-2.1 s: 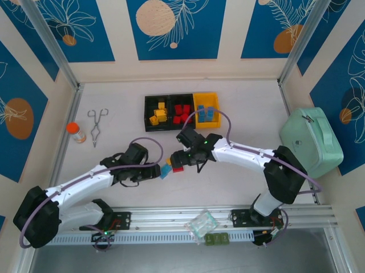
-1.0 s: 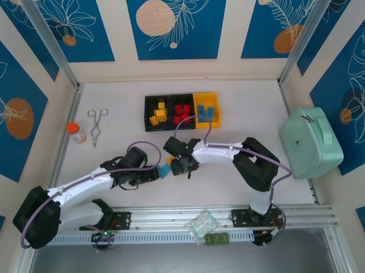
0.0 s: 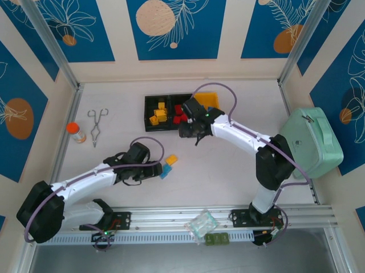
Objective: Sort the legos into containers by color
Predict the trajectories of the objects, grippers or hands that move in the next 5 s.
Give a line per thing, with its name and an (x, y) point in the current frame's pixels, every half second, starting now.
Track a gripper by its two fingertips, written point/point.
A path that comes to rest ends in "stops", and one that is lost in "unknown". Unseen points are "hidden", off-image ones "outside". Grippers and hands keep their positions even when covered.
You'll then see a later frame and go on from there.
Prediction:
yellow lego brick: (171, 160) (171, 160) (171, 160) (171, 160) (171, 160) (171, 159) (172, 156) (172, 153) (172, 151) hidden (158, 102)
robot's left gripper: (148, 174)/(160, 171) (149, 171)/(161, 168) (148, 171)/(160, 168) (148, 172)/(160, 168) (152, 166)/(165, 164) (162, 155)/(174, 157) (167, 158)/(178, 162) (170, 157)/(175, 159) (172, 145)/(177, 147) (157, 113)/(162, 114) (153, 102)/(157, 102)
robot's right gripper: (185, 133)/(194, 132) (182, 111)/(190, 112) (177, 109)/(186, 110) (176, 111)/(188, 111) (185, 117)/(197, 118) (207, 149)/(219, 151) (214, 162)/(225, 166) (213, 162)/(224, 166) (205, 160)/(215, 163) (197, 157)/(207, 160) (194, 156)/(204, 159)

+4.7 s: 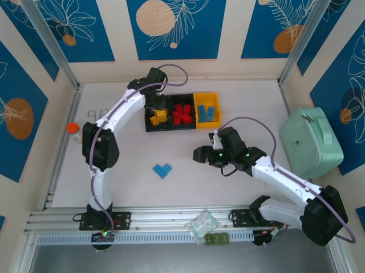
robot's left gripper: (155, 105)/(160, 106) (153, 98)/(158, 98) (158, 100)/(164, 100) (154, 102)/(163, 102) (151, 123)/(161, 124) (164, 152)/(174, 158) (162, 161)/(172, 168) (164, 166)/(170, 170) (170, 158)/(174, 162) (190, 136)/(194, 139) (202, 118)/(207, 120)
robot's right gripper: (194, 156)/(204, 159) (195, 157)/(205, 159) (194, 156)/(205, 159) (194, 156)/(204, 158) (193, 158)/(203, 160) (198, 169)/(208, 170) (200, 177)/(211, 179) (200, 178)/(211, 180) (204, 175)/(215, 177) (216, 164)/(227, 169) (218, 163)/(228, 168)

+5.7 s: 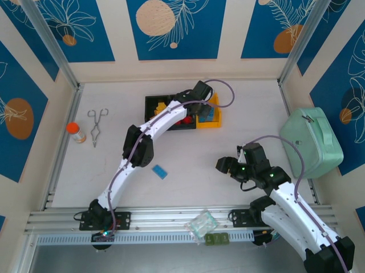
robot's left gripper: (199, 107)/(205, 110) (199, 105)/(208, 110) (184, 113)/(195, 118) (147, 148)/(159, 148) (130, 167)/(140, 163) (126, 172)/(133, 165) (129, 173)/(137, 166) (140, 171)/(148, 166) (159, 162)/(168, 158) (169, 157)/(178, 154) (169, 156)/(178, 153)
robot's right gripper: (218, 165)/(228, 170) (218, 166)/(228, 171) (213, 167)/(224, 172) (191, 166)/(204, 166) (162, 168)/(174, 164) (157, 175)/(166, 170) (163, 171)/(168, 168) (173, 159)/(178, 157) (195, 139)/(200, 139) (204, 112)/(209, 113) (204, 103)/(208, 104)

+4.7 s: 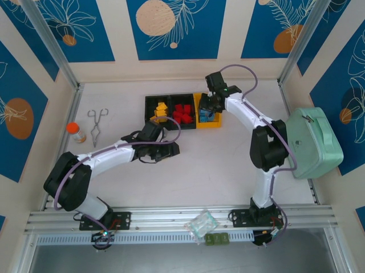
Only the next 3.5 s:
robot's left gripper: (169, 156)/(178, 153) (169, 156)/(178, 153) (169, 157)/(178, 154) (161, 153)/(172, 150) (141, 128)/(158, 125) (106, 128)/(127, 126) (104, 135)/(124, 134) (105, 131)/(125, 130)
robot's right gripper: (203, 107)/(208, 108) (204, 101)/(209, 102) (203, 102)/(211, 104) (202, 104)/(213, 107) (202, 112)/(220, 115) (222, 123)/(243, 126) (232, 131)/(252, 132) (235, 127)/(254, 128)

